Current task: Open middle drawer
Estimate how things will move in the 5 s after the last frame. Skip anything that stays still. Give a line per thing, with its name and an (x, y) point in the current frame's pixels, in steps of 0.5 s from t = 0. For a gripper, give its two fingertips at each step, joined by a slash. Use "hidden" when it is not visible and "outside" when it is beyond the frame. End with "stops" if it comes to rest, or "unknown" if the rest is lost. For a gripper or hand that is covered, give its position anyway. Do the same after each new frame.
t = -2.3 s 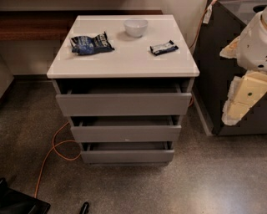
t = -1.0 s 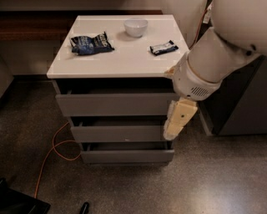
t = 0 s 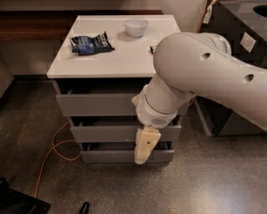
robot gripper: (133, 100)/(139, 162) (125, 104)/(133, 163) (120, 108)/(128, 162) (117, 113)/(125, 162) (116, 119)/(124, 164) (114, 123)/(124, 164) (115, 123)/(124, 163) (114, 124)/(124, 164) (114, 124)/(125, 162) (114, 122)/(125, 158) (115, 121)/(125, 155)

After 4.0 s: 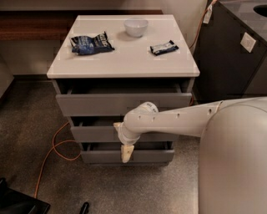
gray drawer: (126, 129) (126, 129) (126, 129) (126, 129) (126, 129) (126, 129) (126, 131) (126, 133) (125, 136) (125, 137) (125, 138)
robot gripper: (114, 124)/(125, 162) (114, 122)/(125, 158) (115, 121)/(125, 155) (115, 119)/(125, 152) (115, 118)/(124, 150) (117, 124)/(122, 140) (117, 127)/(120, 137) (116, 132)/(120, 141) (115, 135)/(118, 145) (113, 138)/(118, 148) (112, 140)/(117, 150)

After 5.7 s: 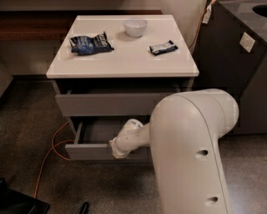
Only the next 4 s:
gray drawer: (125, 140) (125, 141) (125, 143) (125, 144) (125, 146) (125, 148) (125, 149) (125, 150) (124, 152)
robot gripper: (111, 143)/(116, 153) (109, 145)/(115, 155) (108, 148)/(114, 159) (107, 152)/(113, 163) (106, 155)/(113, 167) (105, 158)/(112, 169) (105, 160)/(112, 172) (105, 162)/(112, 173) (104, 166)/(111, 177)

